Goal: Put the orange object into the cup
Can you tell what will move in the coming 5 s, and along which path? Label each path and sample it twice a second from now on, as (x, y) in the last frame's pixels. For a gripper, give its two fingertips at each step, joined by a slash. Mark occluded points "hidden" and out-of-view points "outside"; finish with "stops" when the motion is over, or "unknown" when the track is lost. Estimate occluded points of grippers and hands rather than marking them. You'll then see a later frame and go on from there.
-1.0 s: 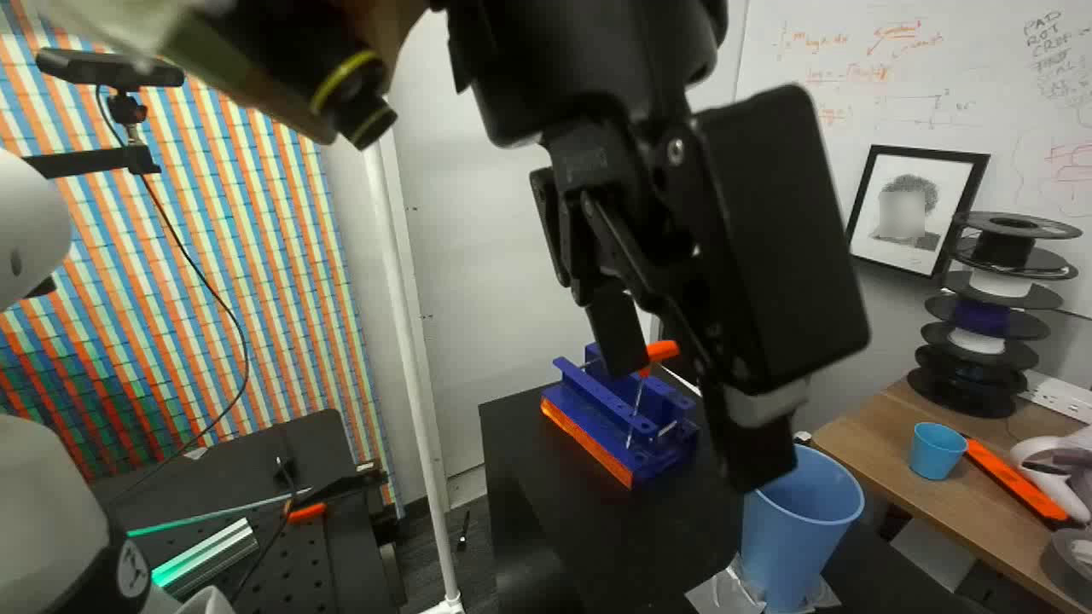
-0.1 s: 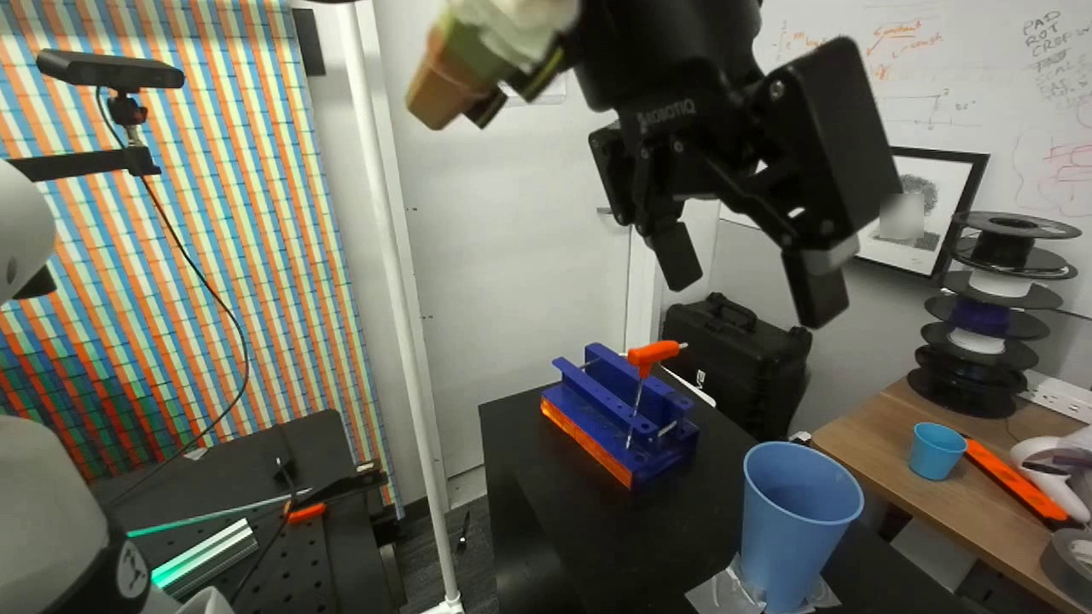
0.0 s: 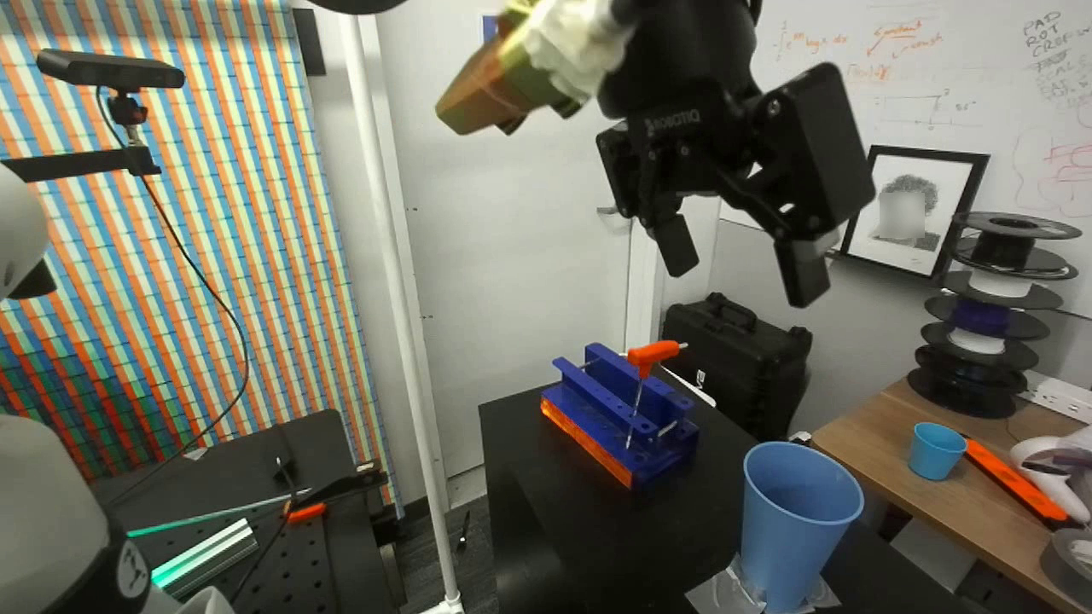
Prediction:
orange T-handle hex key: (648, 370) (648, 370) (648, 370) (646, 371) (646, 367) (649, 341) (658, 291) (702, 281) (753, 330) (763, 414) (756, 460)
gripper: (811, 300)/(690, 276) (712, 299)/(639, 272) (697, 363)/(631, 325) (668, 382)/(632, 360) (654, 377)/(646, 373) (657, 354)/(647, 349) (661, 300)/(650, 296) (713, 265)/(699, 263) (765, 336)/(750, 331) (770, 415)/(756, 409) (797, 402)/(732, 372)

